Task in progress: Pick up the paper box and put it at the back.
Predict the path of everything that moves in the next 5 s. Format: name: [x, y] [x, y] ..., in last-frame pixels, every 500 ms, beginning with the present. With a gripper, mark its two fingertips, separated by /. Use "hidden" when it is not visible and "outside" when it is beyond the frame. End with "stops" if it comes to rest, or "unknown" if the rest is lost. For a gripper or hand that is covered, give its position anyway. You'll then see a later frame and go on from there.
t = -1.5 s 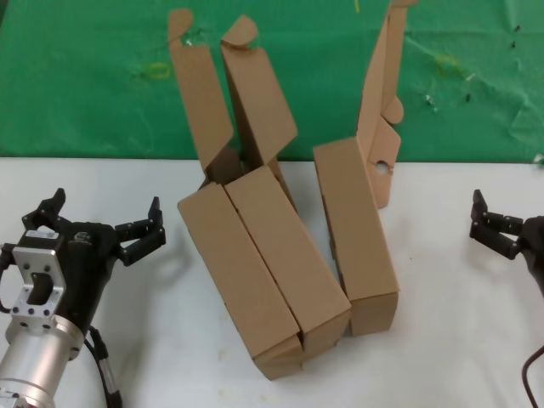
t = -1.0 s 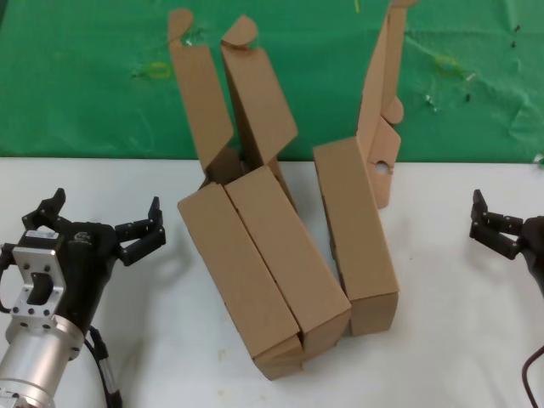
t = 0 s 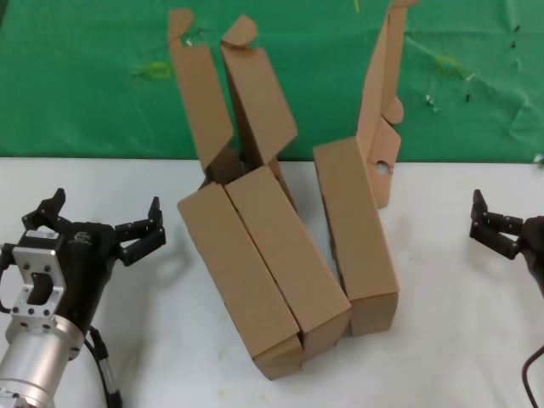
brown cardboard box with open lid: [364, 207] [364, 207] [364, 207] [364, 207] [364, 207] [364, 207] [364, 207] [365, 192] [390, 179] [442, 128] [477, 72]
left gripper: [60, 190]/[156, 198] [73, 186]/[149, 192] [85, 182]/[141, 187] [97, 178]/[133, 181] [108, 178]/[123, 180] [112, 178]/[118, 179] stops
right gripper: [477, 190]/[542, 184] [477, 232]/[542, 197] [476, 273]/[541, 209] [476, 314]/[539, 221] [413, 358]/[459, 258] [359, 362]/[394, 268] [361, 336]/[391, 275] [369, 306]/[387, 282] [375, 292]/[385, 287] [422, 244]/[432, 239] [468, 174]/[475, 170]

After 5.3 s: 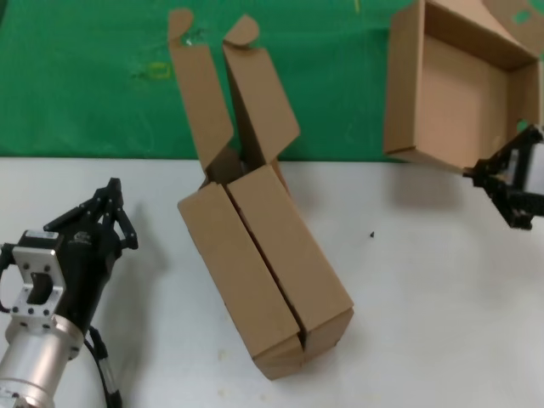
brown cardboard box with open lid: [463, 72] [448, 68] [432, 66] [418, 73] [409, 79] stops
left gripper: [112, 178]/[118, 179] [112, 178]/[118, 179] [112, 178]/[118, 179] [112, 178]/[118, 179] [112, 178]/[118, 179] [112, 178]/[118, 179] [112, 178]/[118, 179] [112, 178]/[118, 179] [112, 178]/[118, 179] [112, 178]/[119, 179] [102, 178]/[129, 181]
right gripper: [463, 174]/[468, 169] [448, 165]/[450, 160] [432, 158]/[434, 153] [418, 158]/[419, 152] [411, 162]/[413, 143] [414, 170]/[420, 119] [427, 172]/[438, 90] [435, 163]/[450, 66] [398, 137]/[431, 36] [369, 109]/[427, 9] [353, 104]/[430, 11]

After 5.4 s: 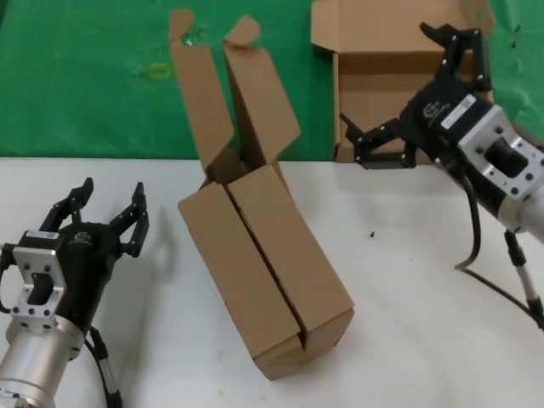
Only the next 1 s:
left gripper: [89, 178]/[140, 183] [71, 184]/[153, 191] [62, 189]/[156, 196]
right gripper: [341, 115]/[422, 25] [354, 122]/[443, 51] [391, 136]/[487, 88]

